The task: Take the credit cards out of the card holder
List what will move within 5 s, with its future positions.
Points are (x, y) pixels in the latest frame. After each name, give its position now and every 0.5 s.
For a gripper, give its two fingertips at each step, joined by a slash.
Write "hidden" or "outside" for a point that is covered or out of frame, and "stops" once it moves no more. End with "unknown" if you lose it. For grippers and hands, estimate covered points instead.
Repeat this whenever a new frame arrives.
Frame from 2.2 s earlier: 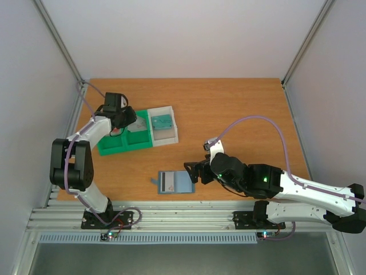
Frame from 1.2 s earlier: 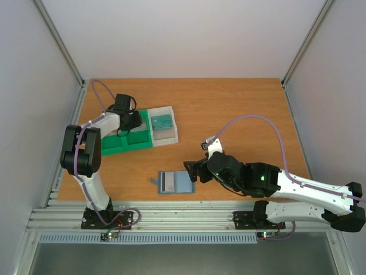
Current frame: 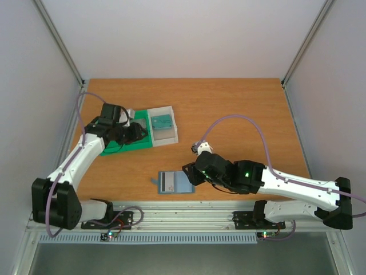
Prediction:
robot's left gripper: (142, 136)/(148, 134) (150, 164)/(155, 163) (157, 174)/(161, 173) (160, 175)/(163, 174) (163, 175)/(164, 174) (164, 177)/(164, 176) stops
robot's right gripper: (183, 169)/(190, 162) (175, 173)/(180, 170) (174, 177)/(178, 176) (177, 174)/(180, 173) (174, 176)/(177, 175) (173, 177)/(175, 176) (173, 177)/(175, 176) (173, 177)/(175, 176) (173, 176)/(174, 176) (175, 176)/(175, 176) (176, 176)/(176, 176)

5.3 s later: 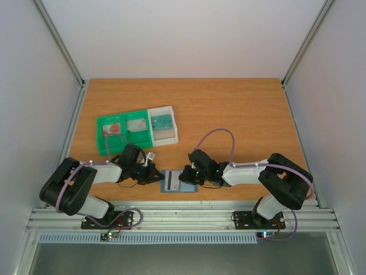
white credit card with black stripe: (173, 180) (173, 180) (174, 180) (174, 180) (177, 180) (183, 171) (184, 162) (178, 162) (172, 159) (168, 157) (166, 156)
robot's left gripper: (164, 178)/(164, 178) (164, 177)/(164, 177) (164, 177)/(164, 177) (164, 177)/(164, 177) (164, 177)/(164, 177) (163, 176)/(165, 175) (159, 157)/(166, 154) (162, 157)/(165, 151) (162, 159)/(164, 151) (163, 159)/(164, 153) (164, 158)/(164, 156)
robot's right gripper: (179, 176)/(179, 176) (179, 174)/(179, 174) (178, 176)/(180, 176) (177, 177)/(178, 177) (179, 175)/(179, 175) (185, 167)/(185, 167) (185, 159)/(185, 159) (179, 161)/(179, 161) (173, 161)/(173, 161) (168, 161)/(168, 161) (167, 160)/(167, 160)

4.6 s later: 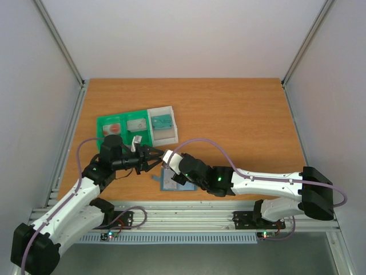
white credit card with black stripe: (166, 157) (165, 156) (167, 155) (160, 150) (152, 144) (144, 138) (139, 131) (134, 125) stops
robot's left gripper: (163, 159)/(165, 153) (164, 157)/(164, 157) (163, 159)/(163, 159) (160, 156)/(160, 156) (155, 151)/(155, 151) (141, 142)/(141, 142) (131, 129)/(131, 129) (133, 126)/(133, 126) (135, 121)/(135, 121) stops
robot's right gripper: (167, 160)/(167, 160) (168, 160)/(168, 160) (171, 165)/(175, 154) (177, 169)/(190, 148) (181, 168)/(197, 149) (183, 173)/(197, 153) (184, 173)/(198, 152) (183, 175)/(196, 154) (183, 174)/(197, 153) (184, 172)/(199, 152) (185, 172)/(200, 151)

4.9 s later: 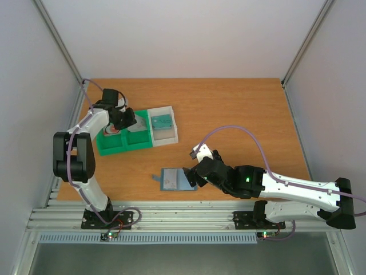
robot's left gripper: (136, 122)/(136, 122) (135, 121)/(135, 121) (130, 123)/(133, 122) (126, 121)/(134, 117) (128, 136)/(137, 132) (142, 153)/(149, 151) (151, 165)/(157, 163) (157, 169)/(162, 166) (162, 170)/(166, 167) (166, 170)/(167, 169) (167, 168)/(167, 168)
robot's right gripper: (185, 172)/(200, 151) (185, 171)/(200, 151) (185, 171)/(200, 151) (185, 170)/(200, 151) (183, 169)/(200, 151) (179, 168)/(187, 160) (177, 171)/(180, 169) (174, 178)/(176, 177) stops

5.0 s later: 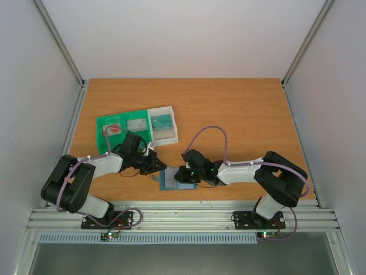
robot's left gripper: (167, 167)/(167, 167) (165, 168)/(167, 167) (166, 167)/(168, 165) (172, 172)/(175, 170) (164, 170)/(170, 168) (161, 172)/(168, 170) (162, 172)/(167, 170) (166, 170)/(171, 168) (172, 170)/(177, 168) (178, 172)/(183, 169) (174, 170)/(179, 169)
robot's right gripper: (174, 176)/(176, 176) (179, 175)/(180, 174) (180, 177)/(181, 176) (180, 175)/(181, 174) (176, 176)/(177, 176) (176, 177)/(177, 177) (175, 177)/(176, 177) (175, 177)/(176, 177) (179, 176)/(180, 175) (190, 170)/(192, 169) (187, 170)/(189, 169)

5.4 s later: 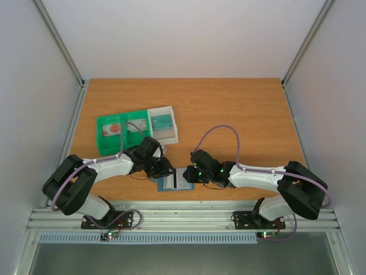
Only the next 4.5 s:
white credit card with black stripe: (179, 178) (179, 178) (179, 177) (170, 172) (166, 168) (164, 163) stops
robot's left gripper: (170, 174)/(176, 172) (173, 175)/(177, 173) (176, 172)/(176, 172) (167, 167)/(167, 167) (164, 159)/(164, 159) (161, 152)/(161, 152) (159, 154)/(159, 154) stops
robot's right gripper: (183, 174)/(185, 174) (184, 177)/(185, 176) (183, 177)/(184, 176) (185, 176)/(187, 175) (180, 165)/(181, 162) (171, 167)/(172, 162) (165, 170)/(166, 164) (168, 172)/(170, 165) (169, 171)/(170, 165) (170, 166)/(170, 166)

